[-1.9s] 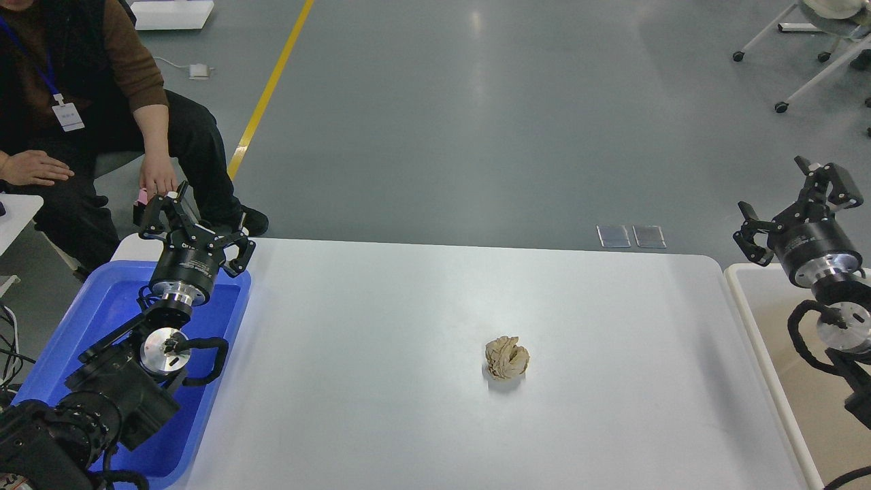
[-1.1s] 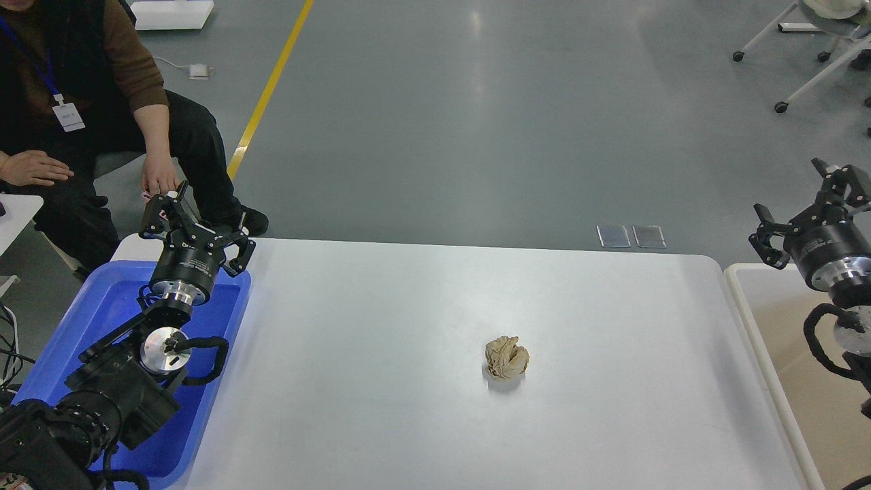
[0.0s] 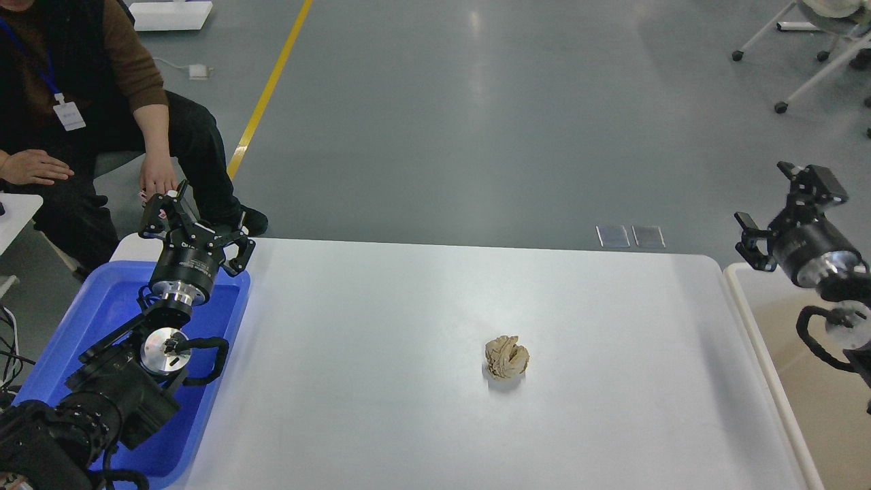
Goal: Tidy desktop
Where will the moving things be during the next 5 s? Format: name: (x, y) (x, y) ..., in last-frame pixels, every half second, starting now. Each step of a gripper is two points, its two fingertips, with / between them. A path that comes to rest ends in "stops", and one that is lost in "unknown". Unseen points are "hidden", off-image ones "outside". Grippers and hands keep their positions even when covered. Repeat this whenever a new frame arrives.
crumpled brown paper ball: (506, 358) (506, 358) (506, 358) (506, 358) (506, 358) (506, 358) (506, 358) (506, 358) (506, 357) (505, 351) (480, 333)
robot's right gripper: (779, 150)/(741, 196) (653, 123)/(672, 162) (520, 186)/(563, 192) (487, 276)/(529, 259) (495, 313)/(535, 295) (494, 316)/(534, 298) (471, 307)/(511, 291) (470, 327)/(509, 309) (476, 338)/(510, 321) (499, 329)/(499, 329) (488, 319)/(488, 319)

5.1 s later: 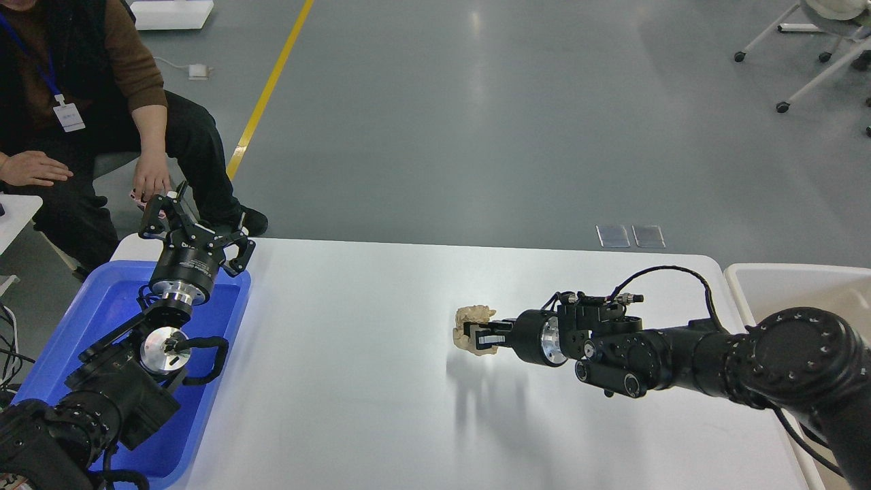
crumpled brown paper ball: (475, 329) (421, 273) (446, 147) (648, 95) (867, 150) hidden hidden hidden (868, 351) hidden hidden
robot's right gripper: (476, 314)/(476, 314) (406, 241)/(406, 241) (440, 116)/(440, 116) (633, 53)/(633, 53) outside outside outside outside outside outside outside

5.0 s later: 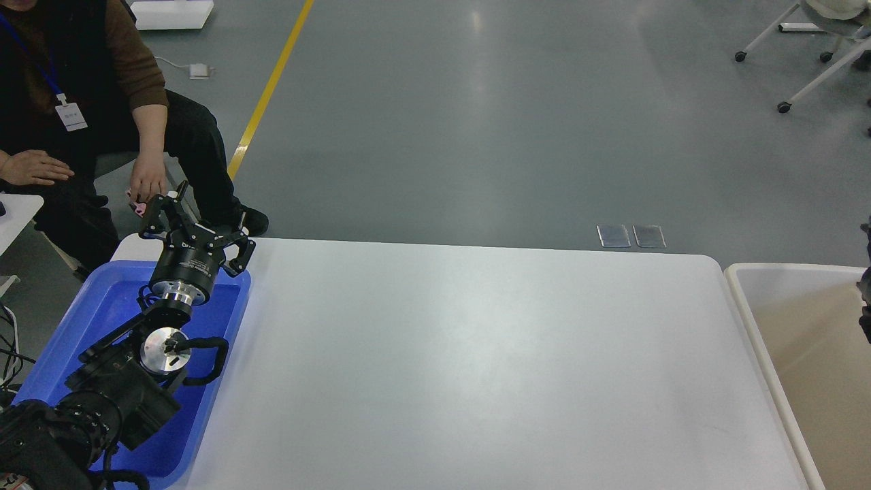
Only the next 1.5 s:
robot's right gripper: outside outside outside (837, 67)/(776, 115)

